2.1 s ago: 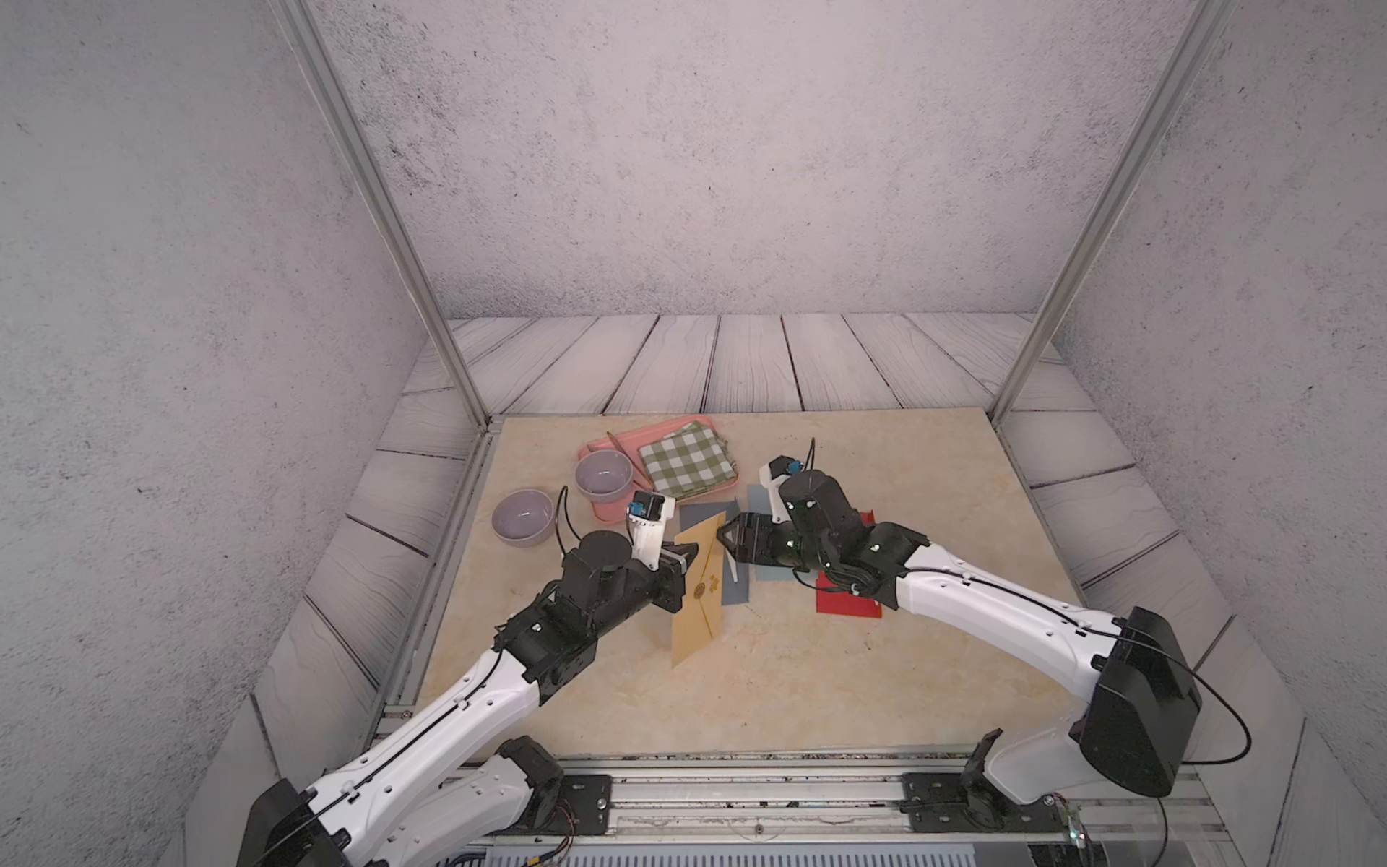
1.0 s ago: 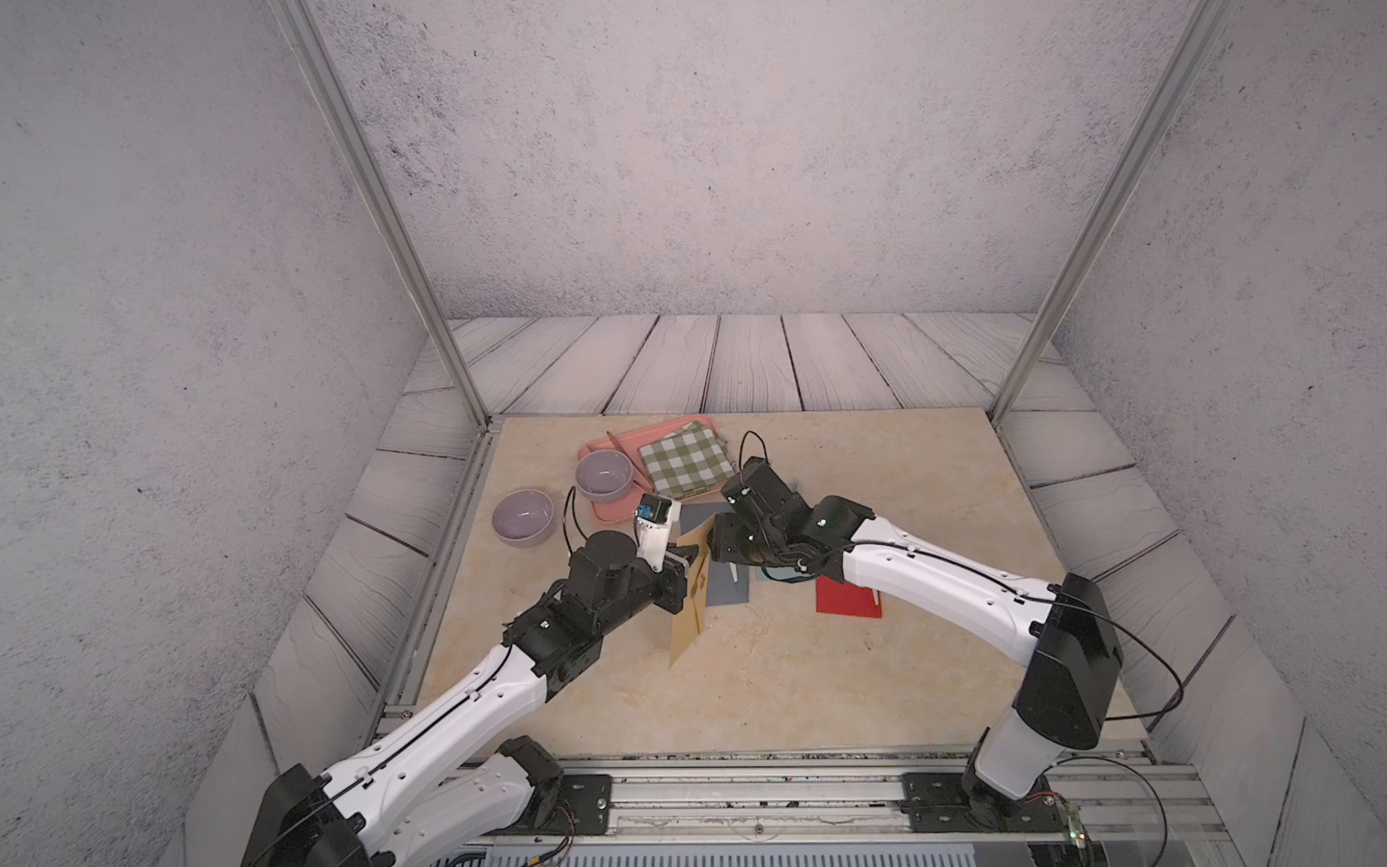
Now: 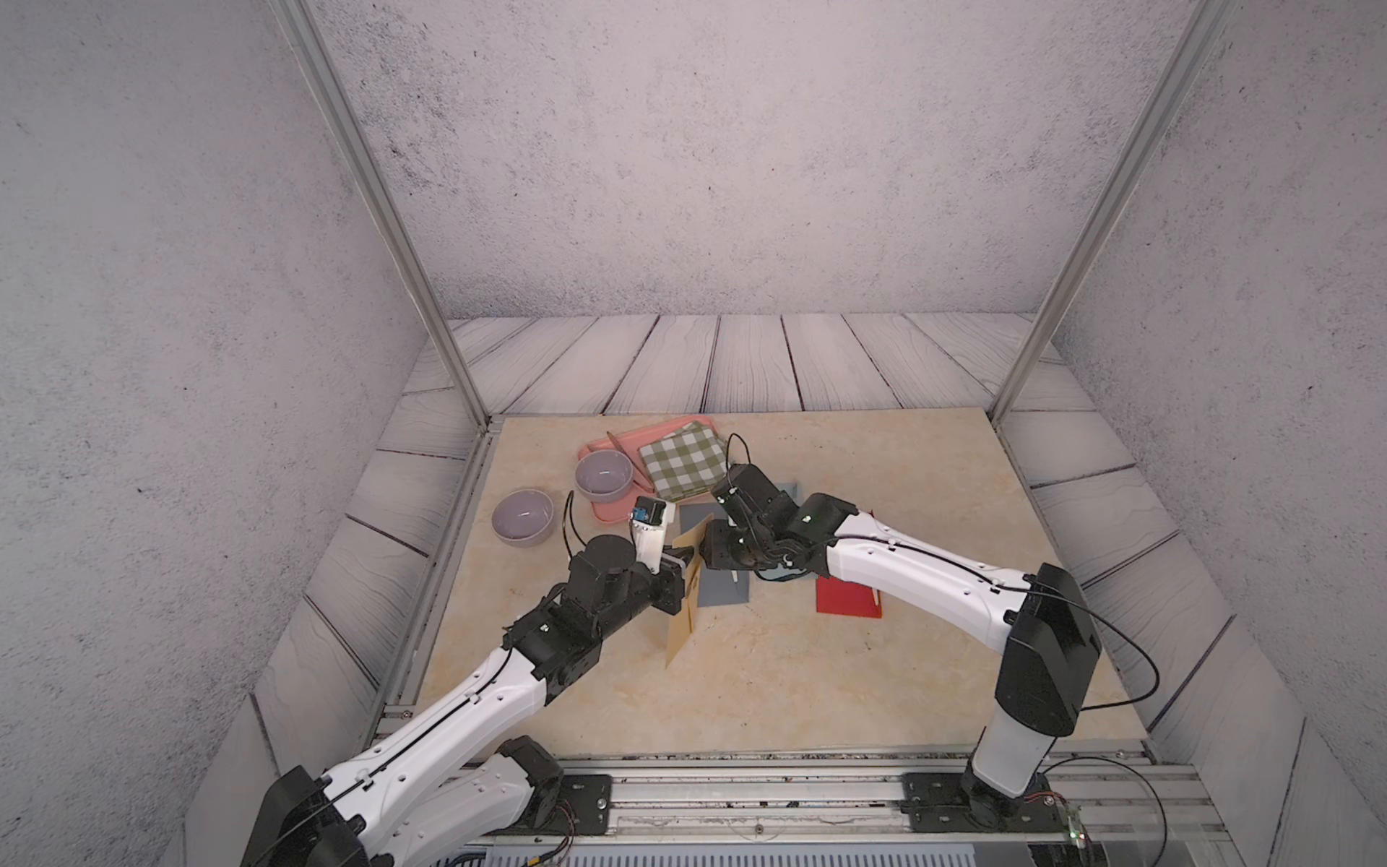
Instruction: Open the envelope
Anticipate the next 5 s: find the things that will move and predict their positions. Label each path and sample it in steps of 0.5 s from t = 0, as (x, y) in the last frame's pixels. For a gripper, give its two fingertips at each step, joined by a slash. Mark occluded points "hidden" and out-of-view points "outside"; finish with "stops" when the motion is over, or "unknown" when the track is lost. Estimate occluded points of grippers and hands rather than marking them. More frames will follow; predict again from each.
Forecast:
yellow envelope: (683, 592) (680, 592) (678, 592) (678, 592) (678, 592) (679, 594) (685, 596) (697, 593) (694, 581) (693, 565) (712, 562)
robot's left gripper: (690, 550)/(691, 550) (688, 552)/(688, 552) (685, 551)/(686, 551) (683, 551)/(683, 551) (681, 553)/(681, 553) (681, 556)/(682, 556) (684, 555)/(684, 555) (683, 550)/(684, 550) (678, 549)/(678, 549) (668, 515)/(669, 514) (678, 514)/(678, 514)
robot's right gripper: (700, 551)/(725, 551) (699, 551)/(724, 552) (697, 552)/(723, 553) (695, 552)/(720, 553) (695, 553)/(719, 554) (693, 560)/(711, 560) (701, 558)/(713, 557) (708, 562)/(722, 562) (732, 564)/(759, 556) (742, 589)/(772, 569) (754, 561)/(771, 552)

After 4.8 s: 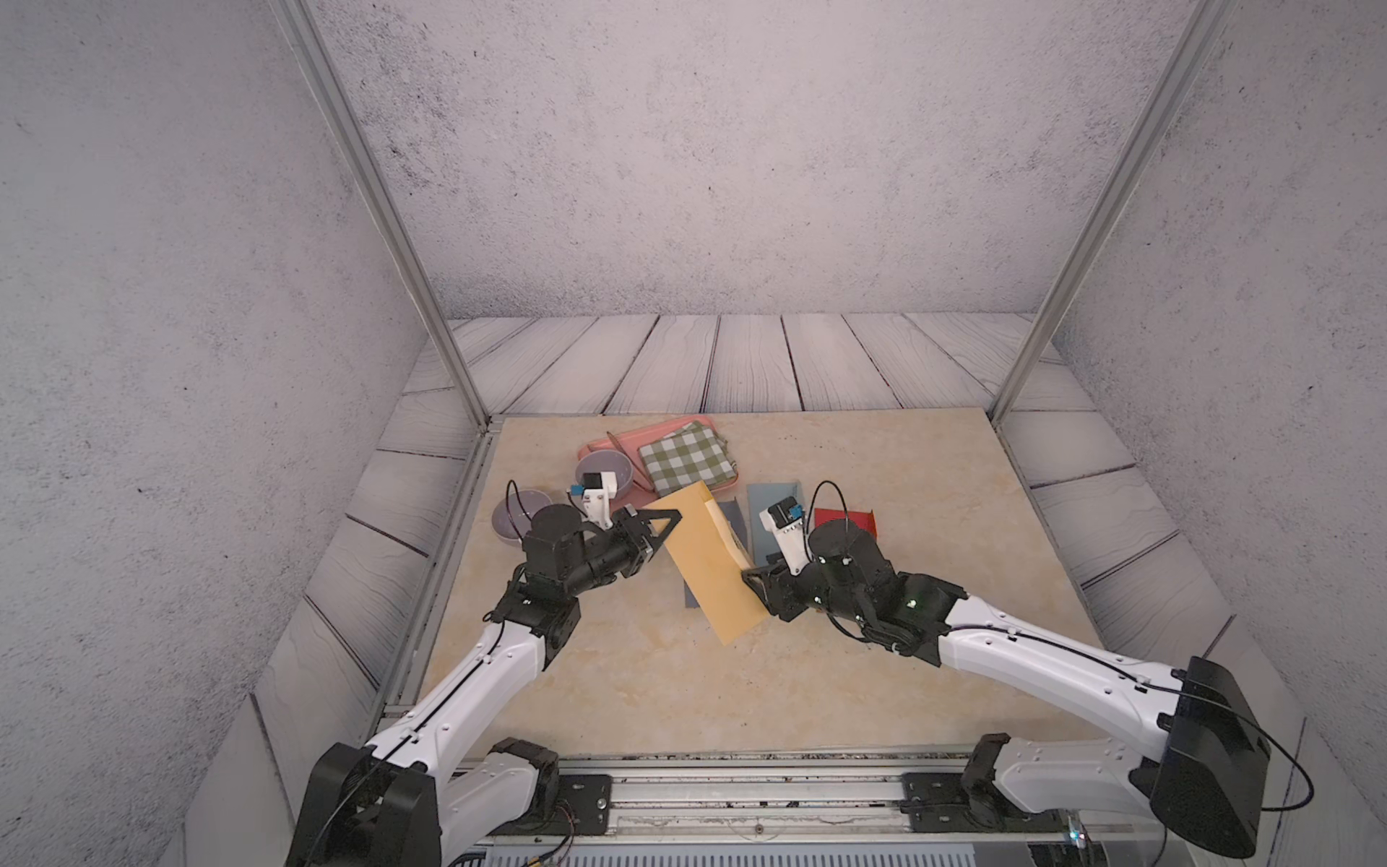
yellow envelope: (709, 564) (717, 559) (722, 559) (757, 612) (790, 652) (799, 662) (798, 657) (792, 658) (786, 663) stops
robot's left gripper: (677, 514)/(678, 514) (679, 513)/(680, 512) (679, 514)/(680, 512) (683, 544)/(694, 533) (712, 611)/(730, 601) (696, 599)/(718, 592) (674, 593)/(698, 586) (666, 597)/(691, 590) stops
robot's right gripper: (745, 573)/(768, 559) (755, 559)/(762, 556) (761, 557)/(762, 556) (782, 593)/(783, 593) (831, 664)/(832, 664) (838, 663)/(839, 663) (833, 665)/(836, 665) (824, 671)/(826, 672) (823, 679)/(825, 679) stops

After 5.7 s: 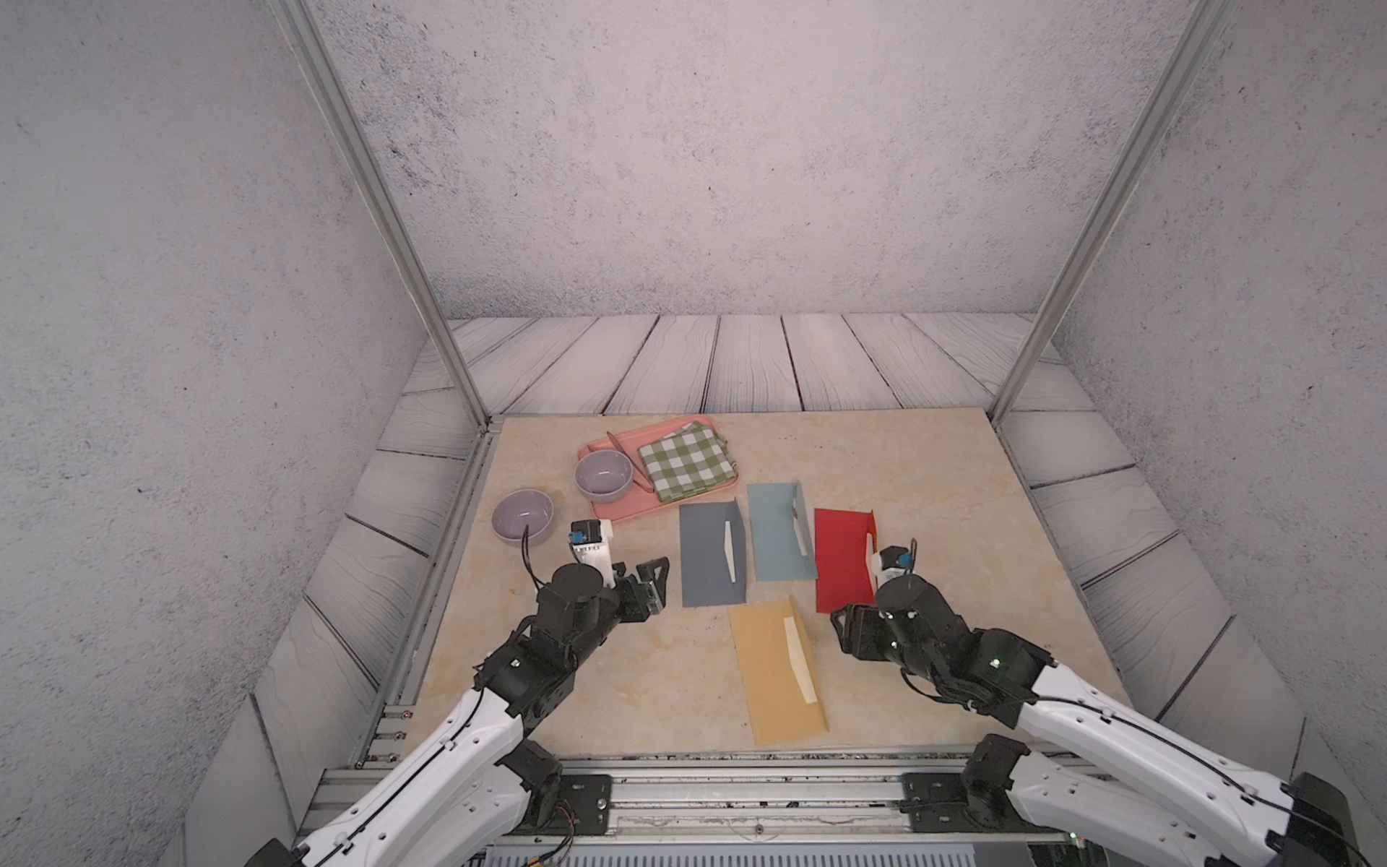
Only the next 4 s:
robot's left gripper: (624, 566)/(665, 561) (559, 507)/(616, 491) (518, 521)/(574, 511) (521, 531)/(575, 526) stops
robot's right gripper: (834, 615)/(869, 618) (914, 538)/(968, 543) (933, 541)/(992, 550) (928, 523)/(984, 532) (913, 528)/(967, 534) stops

